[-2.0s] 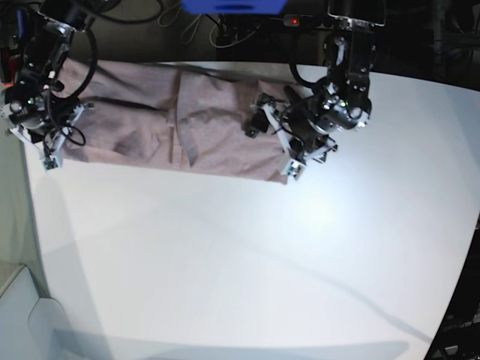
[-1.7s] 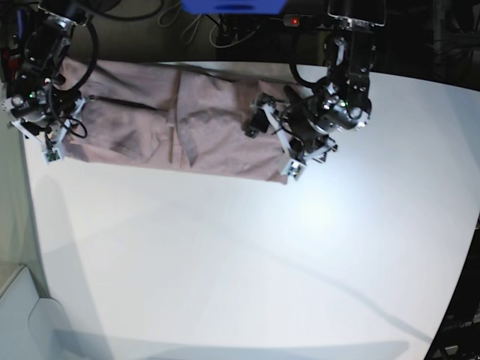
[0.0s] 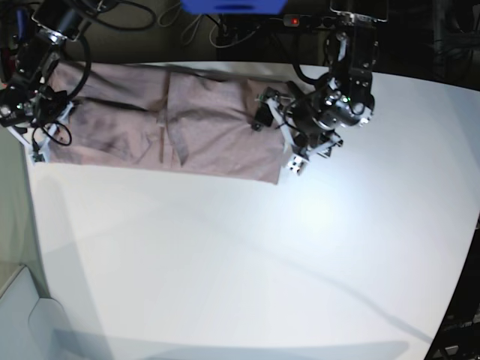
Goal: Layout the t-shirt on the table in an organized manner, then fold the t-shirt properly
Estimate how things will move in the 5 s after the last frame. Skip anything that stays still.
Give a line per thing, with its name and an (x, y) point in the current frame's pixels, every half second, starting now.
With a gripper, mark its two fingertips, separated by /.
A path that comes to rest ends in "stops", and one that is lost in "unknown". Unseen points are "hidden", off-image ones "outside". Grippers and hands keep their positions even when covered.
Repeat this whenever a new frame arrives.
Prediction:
mauve t-shirt: (162, 122) (161, 122) (161, 124) (174, 124) (191, 128) (208, 132) (256, 134) (276, 134) (277, 135) (279, 138) (283, 138)
robot's left gripper: (290, 145)/(257, 126) (289, 139)/(257, 121) (289, 136)/(256, 118) (292, 139)/(259, 120) (307, 150)/(272, 132) (354, 133)/(317, 122) (353, 123)/(317, 112) (382, 96)/(346, 89) (349, 106)/(349, 106) (339, 134)/(338, 134) (339, 138)/(339, 138)
robot's right gripper: (63, 118)/(43, 121) (74, 116)/(55, 118) (81, 121)/(69, 121) (93, 132)/(91, 132) (83, 172)/(81, 173) (155, 153)/(153, 154) (246, 141)/(244, 143) (257, 149)/(255, 151) (257, 149)/(256, 151) (281, 146)/(280, 148) (313, 142)/(312, 144)

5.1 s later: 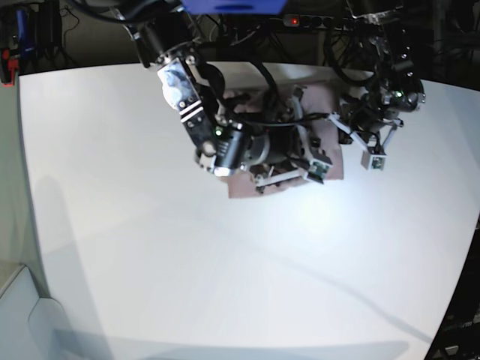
mauve t-shirt: (284, 138) (284, 138) (282, 137) (282, 136) (282, 136) (283, 136) (287, 134) (297, 128) stops
robot's left gripper: (339, 138)/(339, 138) (342, 137)/(341, 137) (348, 128)/(348, 128) (348, 128)/(348, 128) (364, 121)/(363, 121) (374, 114)/(374, 114) (395, 105)/(395, 105) (405, 93)/(405, 93) (406, 104)/(391, 103) (369, 126)/(335, 121) (374, 113)/(343, 114)
robot's right gripper: (316, 143)/(315, 145) (335, 141)/(319, 175) (232, 183)/(220, 196) (285, 122)/(284, 125) (292, 115)/(291, 118) (300, 167)/(298, 169) (325, 142)/(324, 144) (355, 125)/(354, 128) (280, 168)/(278, 171) (204, 156)/(203, 159) (194, 155)/(192, 157)

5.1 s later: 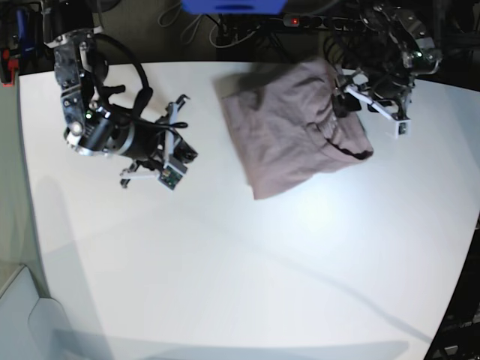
mauve t-shirt: (295, 128) (287, 134) (268, 147) (236, 165) (205, 161) (207, 170) (209, 178) stops
robot's left gripper: (366, 110)/(337, 113) (348, 135)/(322, 140) (299, 165)/(294, 164) (250, 212)/(247, 207) (197, 204)/(197, 199) (212, 258)/(204, 228) (282, 240)/(265, 212) (402, 180)/(374, 162) (437, 119)/(423, 114) (444, 88)/(432, 85) (383, 25)/(383, 25)
robot's right gripper: (194, 156)/(192, 158) (194, 155)/(192, 158) (122, 173)/(120, 175) (61, 143)/(59, 144) (58, 130)/(56, 130) (61, 124)/(58, 125) (80, 141)/(78, 142) (130, 153)/(128, 155) (165, 131)/(163, 132) (153, 121)/(151, 122) (103, 108)/(101, 109)

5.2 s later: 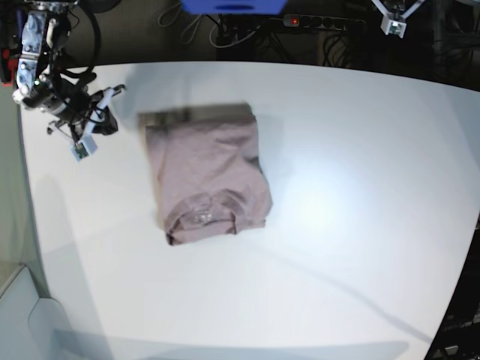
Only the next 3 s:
mauve t-shirt: (209, 178) (209, 178) (223, 184) stops
robot's left gripper: (370, 5)/(370, 5) outside outside outside outside (307, 8)/(306, 8) (328, 20)/(328, 20)
robot's right gripper: (116, 129)/(114, 130) (156, 130)/(154, 131) (177, 131)/(175, 133) (142, 106)/(140, 107) (84, 34)/(82, 34) outside (111, 3)/(109, 3)

